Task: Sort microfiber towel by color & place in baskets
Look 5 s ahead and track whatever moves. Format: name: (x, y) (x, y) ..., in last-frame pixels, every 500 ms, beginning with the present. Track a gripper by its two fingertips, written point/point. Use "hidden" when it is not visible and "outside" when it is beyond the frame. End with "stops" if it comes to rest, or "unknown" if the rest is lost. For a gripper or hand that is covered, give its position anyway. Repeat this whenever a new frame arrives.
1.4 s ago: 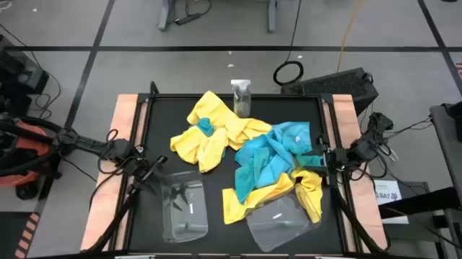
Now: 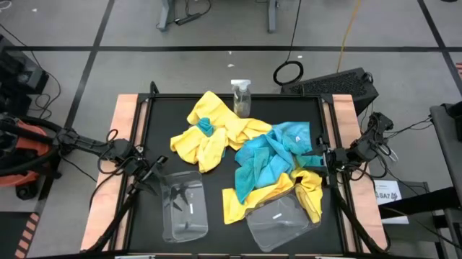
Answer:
robot's right gripper: (303, 167)/(301, 156) (303, 167)/(301, 156) (303, 167)/(301, 156) (303, 167)/(301, 156) (303, 167)/(301, 156) (303, 167)/(301, 156) (303, 167)/(301, 156) (303, 167)/(301, 156) (303, 167)/(301, 156) (306, 164)/(304, 153) (319, 169)/(315, 156)

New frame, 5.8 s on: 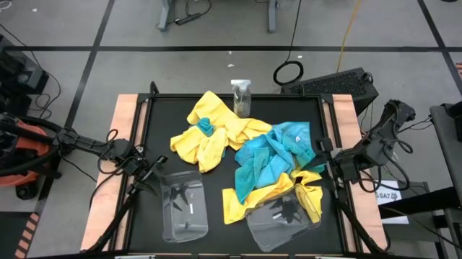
yellow towel: (253, 198) (253, 198) (253, 198) (253, 198) (253, 198) (260, 200) (272, 202) (284, 204) (283, 206) (274, 209) (273, 212)
robot's right gripper: (305, 185)/(301, 172) (303, 187)/(299, 174) (285, 191)/(281, 180) (268, 206)/(264, 195) (261, 198)/(259, 192) (257, 197)/(257, 197) (291, 178)/(291, 178) (308, 187)/(308, 187) (298, 211)/(298, 211) (287, 221)/(287, 221) (282, 228)/(282, 227)

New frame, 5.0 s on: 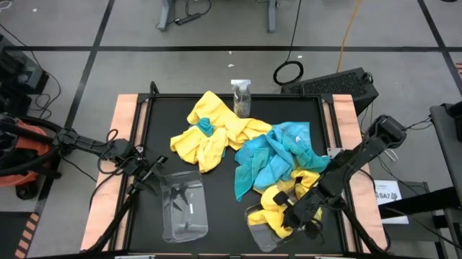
yellow towel: (308, 191) (308, 191) (308, 191) (308, 191) (308, 191) (307, 190) (306, 190) (298, 182) (291, 190) (289, 210) (283, 221)
robot's right gripper: (282, 228)/(282, 227) (283, 233)/(277, 226) (284, 212)/(279, 201) (291, 196)/(288, 188) (306, 178)/(305, 166) (306, 179)/(306, 168) (302, 176)/(302, 176) (298, 173)/(298, 173) (305, 187)/(305, 187) (303, 199)/(303, 199) (290, 220)/(290, 220)

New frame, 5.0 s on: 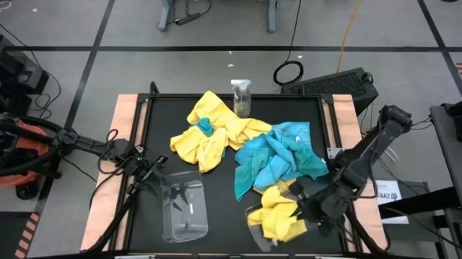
teal towel: (207, 131) (207, 131) (207, 131) (207, 131) (207, 131) (207, 131) (207, 131) (207, 131) (207, 131) (208, 129) (203, 118)
robot's left gripper: (165, 187)/(156, 197) (165, 187)/(156, 197) (165, 187)/(156, 197) (165, 187)/(156, 197) (166, 184)/(157, 195) (167, 150)/(163, 163) (184, 131)/(188, 143) (203, 122)/(206, 133) (210, 126)/(212, 135) (209, 129)/(209, 129) (209, 100)/(209, 100)
robot's right gripper: (290, 220)/(290, 220) (283, 216)/(283, 216) (280, 219)/(280, 218) (284, 222)/(278, 213) (287, 226)/(279, 214) (289, 217)/(282, 205) (284, 210)/(279, 197) stops

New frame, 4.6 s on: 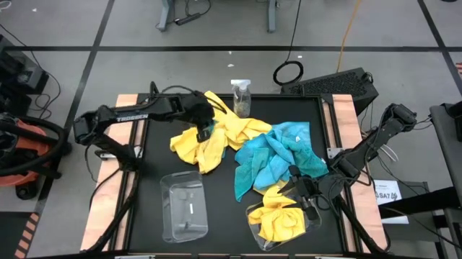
teal towel: (208, 128) (202, 116) (194, 144) (182, 166) (180, 189) (183, 201) (185, 204) stops
robot's left gripper: (213, 123)/(213, 124) (201, 95)/(202, 95) (186, 127)/(186, 127) (174, 157)/(174, 157) (173, 180)/(173, 180) (179, 199)/(179, 199) (183, 210)/(183, 210) (184, 202)/(184, 203) (185, 204)/(184, 206) (187, 200)/(183, 209) (187, 198)/(182, 210)

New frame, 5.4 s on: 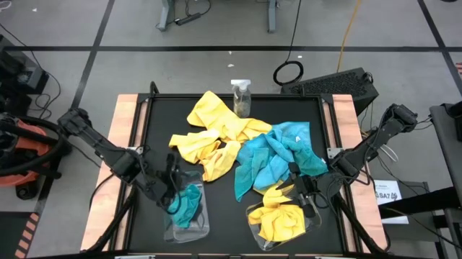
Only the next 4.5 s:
yellow towel: (204, 152) (204, 152) (204, 152) (204, 152) (204, 152) (206, 150) (212, 143) (218, 139) (224, 150) (230, 161)
robot's left gripper: (190, 175)/(188, 187) (196, 146)/(196, 157) (203, 136)/(204, 147) (205, 133)/(206, 142) (204, 139)/(205, 143) (204, 137)/(204, 137) (210, 123)/(210, 123) (220, 117)/(220, 117) (230, 126)/(230, 126) (243, 142)/(243, 142)
robot's right gripper: (280, 204)/(276, 190) (280, 204)/(276, 190) (280, 204)/(276, 191) (278, 206)/(274, 193) (278, 206)/(274, 193) (277, 204)/(274, 191) (269, 193)/(267, 179) (255, 178)/(256, 162) (242, 162)/(246, 144) (232, 161)/(235, 143)

